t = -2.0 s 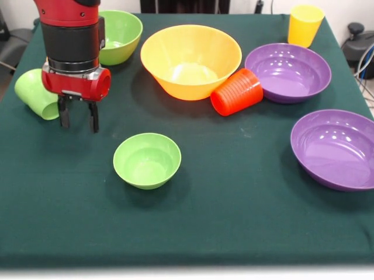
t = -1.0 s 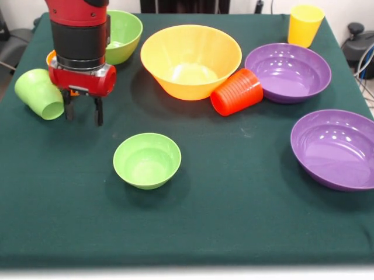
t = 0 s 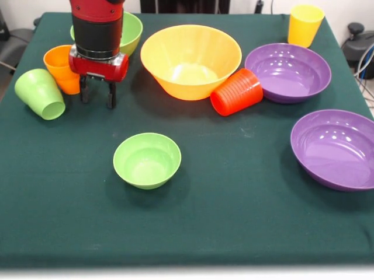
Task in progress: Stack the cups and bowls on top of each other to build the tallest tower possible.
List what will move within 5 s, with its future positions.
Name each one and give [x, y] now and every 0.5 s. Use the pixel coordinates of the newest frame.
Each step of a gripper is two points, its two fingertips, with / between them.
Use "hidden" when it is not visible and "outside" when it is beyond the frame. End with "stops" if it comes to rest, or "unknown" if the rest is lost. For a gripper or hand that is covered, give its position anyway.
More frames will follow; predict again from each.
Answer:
orange cup: [65, 69] [64, 69] [64, 69] [64, 69] [64, 67] [62, 65] [60, 62] [59, 62] [59, 61] [61, 64] [64, 66]
robot gripper: [85, 103]/[111, 108] [84, 104]/[110, 110] [84, 104]/[110, 110] [84, 104]/[110, 110] [81, 92]/[109, 97] [79, 78]/[106, 83] [72, 66]/[99, 72] [67, 58]/[94, 65] [67, 56]/[93, 62] [67, 54]/[94, 61] [69, 50]/[96, 56]

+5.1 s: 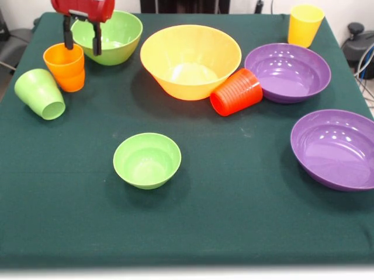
orange cup: [65, 66] [65, 66] [65, 66] [65, 66] [65, 66] [65, 66] [65, 66] [65, 66] [65, 66] [73, 65] [81, 65]
robot gripper: [70, 49]/[97, 55] [70, 43]/[98, 50] [71, 43]/[100, 48] [83, 50]/[110, 55] [89, 54]/[115, 59] [88, 54]/[115, 58] [77, 46]/[104, 51] [63, 39]/[90, 45] [71, 48]/[97, 54] [84, 56]/[108, 61] [89, 60]/[113, 65]

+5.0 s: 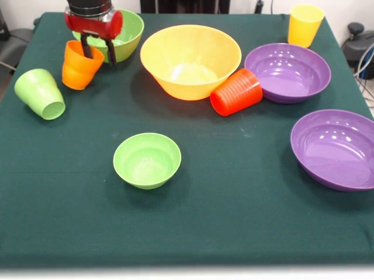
orange cup: [81, 65] [76, 64] [74, 65] [71, 65] [56, 58] [51, 45] [70, 49] [97, 69] [117, 94] [144, 93] [110, 88]
green cup: [40, 94] [40, 94] [40, 94] [37, 95] [28, 100] [23, 104] stops
robot gripper: [89, 60]/[113, 65] [93, 63]/[104, 65] [93, 64]/[101, 66] [89, 62]/[97, 64] [73, 46]/[80, 48] [69, 31]/[77, 33] [89, 32]/[98, 34] [115, 48]/[125, 49] [135, 72]/[146, 73] [166, 70]/[176, 70] [133, 65]/[144, 67]

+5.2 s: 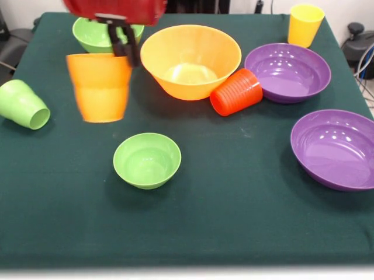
orange cup: [99, 87] [46, 99] [49, 110] [68, 123] [88, 136] [102, 147] [115, 154] [110, 159] [100, 160] [91, 151] [86, 137]
robot gripper: [123, 64]/[135, 66] [68, 78]/[82, 80] [70, 91]/[84, 94] [90, 104]/[103, 107] [110, 118]/[123, 120] [124, 129]/[137, 132] [135, 139]/[148, 141] [130, 145]/[142, 147] [121, 147]/[132, 149] [112, 138]/[124, 141] [109, 121]/[122, 124]

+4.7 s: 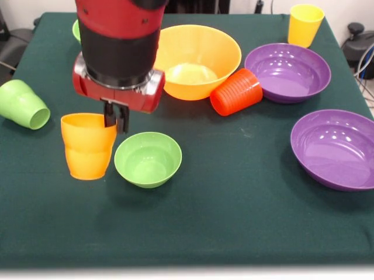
orange cup: [89, 145] [84, 132] [84, 124] [105, 124] [114, 123] [108, 123] [110, 125] [119, 121] [120, 118] [121, 118] [132, 123]
small green bowl: [148, 160] [148, 160] [148, 160] [148, 160] [145, 158] [143, 156] [153, 159] [160, 160] [157, 160] stops
robot gripper: [110, 131]/[122, 134] [108, 114]/[122, 117] [108, 107]/[121, 110] [126, 108]/[139, 110] [133, 108]/[145, 110] [126, 110]/[138, 112] [129, 114]/[140, 116] [138, 107]/[150, 109] [139, 103]/[151, 105] [139, 103]/[151, 106] [151, 108]/[163, 110]

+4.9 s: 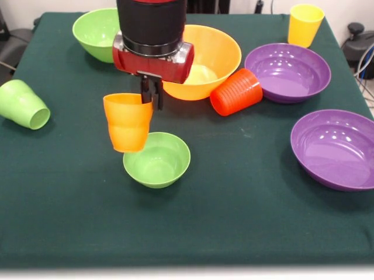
orange cup: [128, 122] [150, 126] [161, 134] [161, 148] [155, 156] [149, 157] [145, 157] [137, 157] [124, 153] [113, 142] [105, 132]
small green bowl: [157, 160] [157, 160] [157, 160] [157, 160] [153, 161] [148, 162] [144, 163] [136, 163] [124, 159] [114, 152] [105, 146]
robot gripper: [147, 107]/[159, 110] [168, 112]/[179, 113] [179, 119]/[191, 121] [180, 134]/[191, 136] [175, 145]/[185, 148] [170, 147]/[180, 150] [165, 146]/[176, 149] [157, 145]/[168, 148] [142, 137]/[152, 140] [133, 129]/[142, 132] [126, 124]/[135, 127]

